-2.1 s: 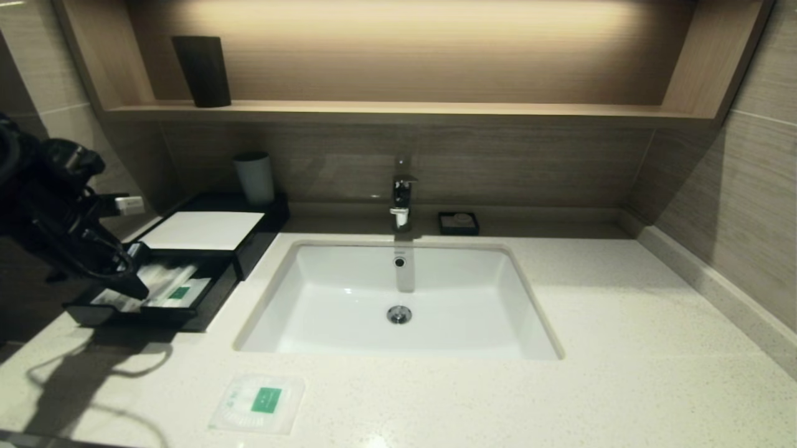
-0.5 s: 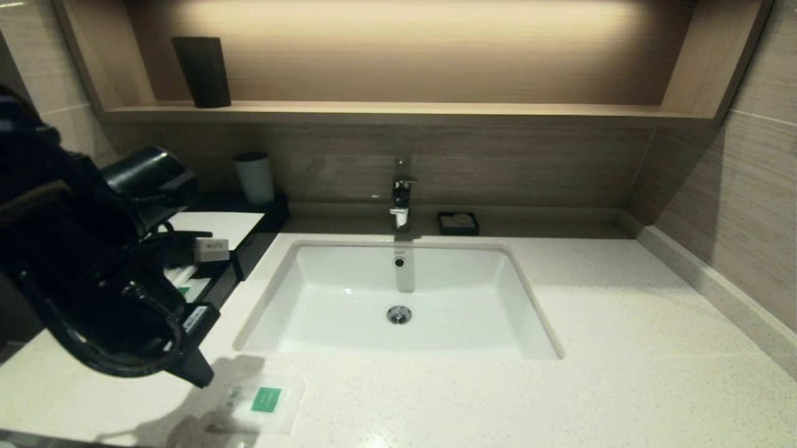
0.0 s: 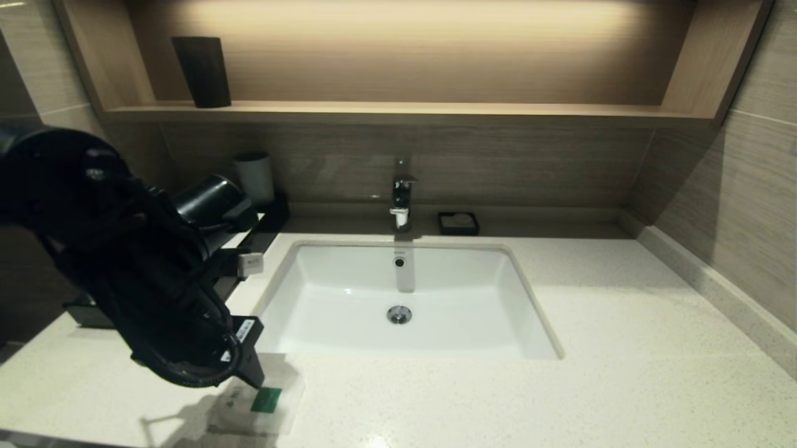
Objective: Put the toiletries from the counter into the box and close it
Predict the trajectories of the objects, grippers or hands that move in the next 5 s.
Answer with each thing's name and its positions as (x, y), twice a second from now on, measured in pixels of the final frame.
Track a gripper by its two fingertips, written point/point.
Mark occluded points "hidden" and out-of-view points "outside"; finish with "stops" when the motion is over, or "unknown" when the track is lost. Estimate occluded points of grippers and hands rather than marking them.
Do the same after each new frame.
robot's left gripper: (218, 377)/(257, 383) (214, 381)/(275, 391) (211, 382)/(282, 392) (218, 381)/(291, 391) stops

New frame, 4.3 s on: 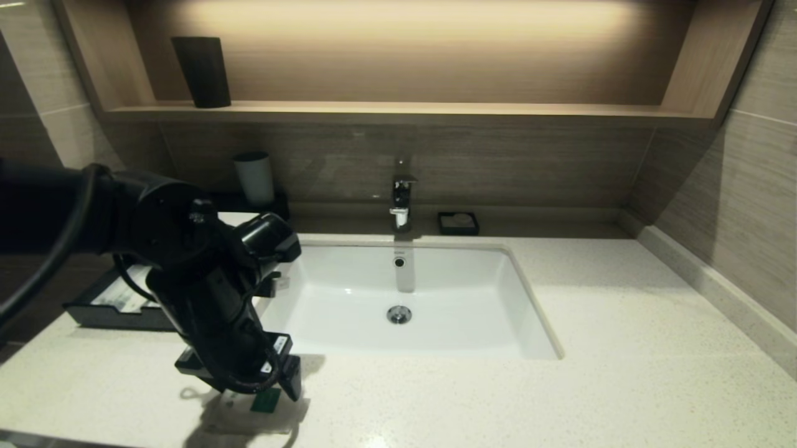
clear toiletry packet with green label: (258, 404) (258, 404) (258, 404) (258, 404) (258, 404) (258, 403) (250, 387) (230, 350) (210, 312) (196, 288) (188, 280)
robot's left gripper: (221, 384)/(294, 397) (222, 383)/(295, 395) (223, 384)/(295, 396) (223, 384)/(296, 396) (223, 385)/(296, 396) (236, 388)/(283, 395) (258, 391)/(260, 391) (246, 364)/(248, 364) (211, 312)/(213, 311) (194, 278)/(196, 277) (186, 270)/(188, 269)

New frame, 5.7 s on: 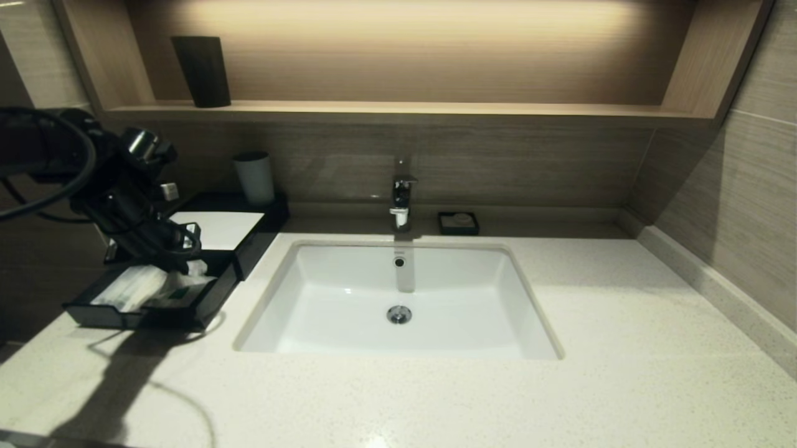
robot's left gripper: (180, 274)/(182, 274) (184, 278)/(186, 277) (166, 281)/(203, 276) (136, 278)/(197, 269) (108, 296)/(160, 287) (134, 325)/(137, 325) (136, 323)/(138, 323) (144, 327)/(146, 327) (155, 335)/(157, 335) stops

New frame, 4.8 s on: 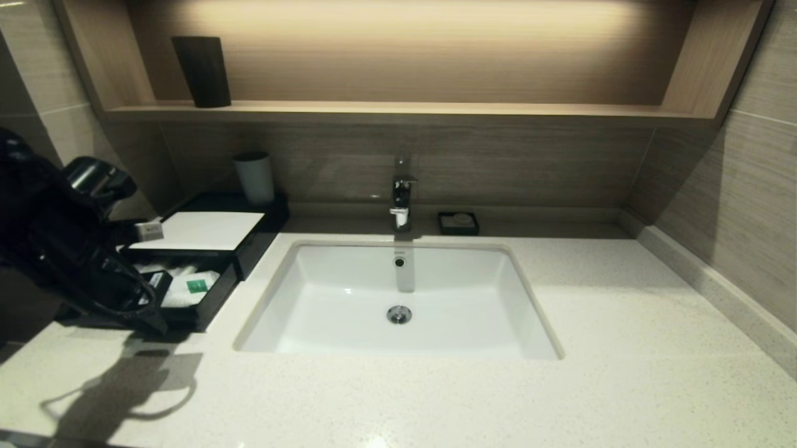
clear toiletry packet with green label: (186, 287) (186, 287) (186, 287) (186, 287) (189, 284) (193, 279) (197, 273) (202, 268) (207, 263) hidden hidden
black box drawer: (154, 292) (154, 292) (154, 292) (155, 292) (156, 289) (161, 284) (166, 278) (171, 272) (177, 266) (180, 263) (182, 260)
robot's left gripper: (159, 333)/(161, 332) (162, 333)/(164, 333) (169, 324)/(171, 324) (176, 321)/(178, 321) (184, 316)/(185, 315) (187, 308)/(189, 308) (190, 299)/(192, 299) (196, 295)/(198, 295) (202, 287)/(204, 287) (205, 283)/(207, 283) (208, 277)/(209, 277)

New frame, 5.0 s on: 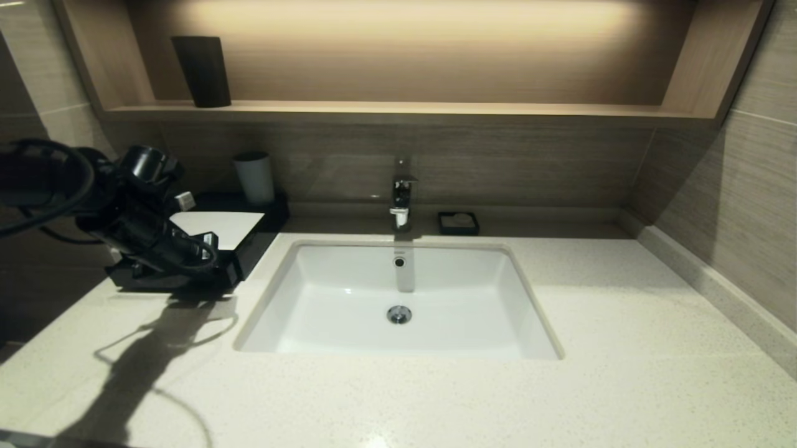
robot's left gripper: (208, 277)/(209, 277) (211, 273)/(213, 273) (215, 271)/(216, 271) (217, 268)/(219, 267) (219, 266)/(220, 265) (220, 264)/(221, 264) (217, 269)/(219, 268) (203, 271)/(204, 271) (168, 271)/(170, 271) (130, 253)/(132, 253) (80, 277)/(83, 277)

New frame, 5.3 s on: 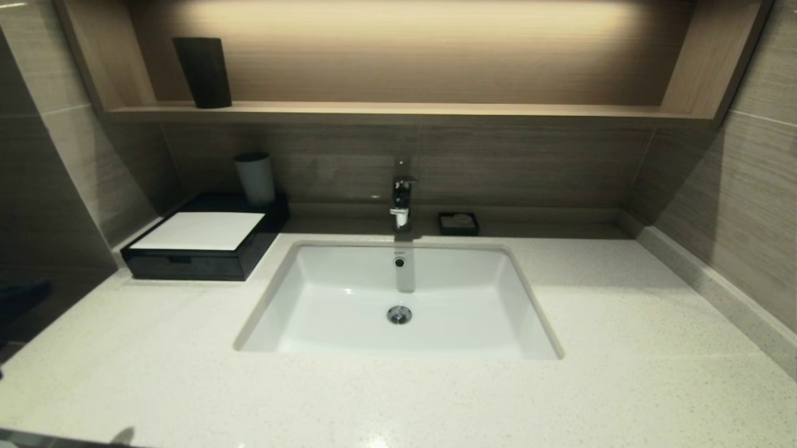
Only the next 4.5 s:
robot's left gripper: (50, 286)/(53, 286) (10, 318)/(13, 318) outside outside outside outside stops

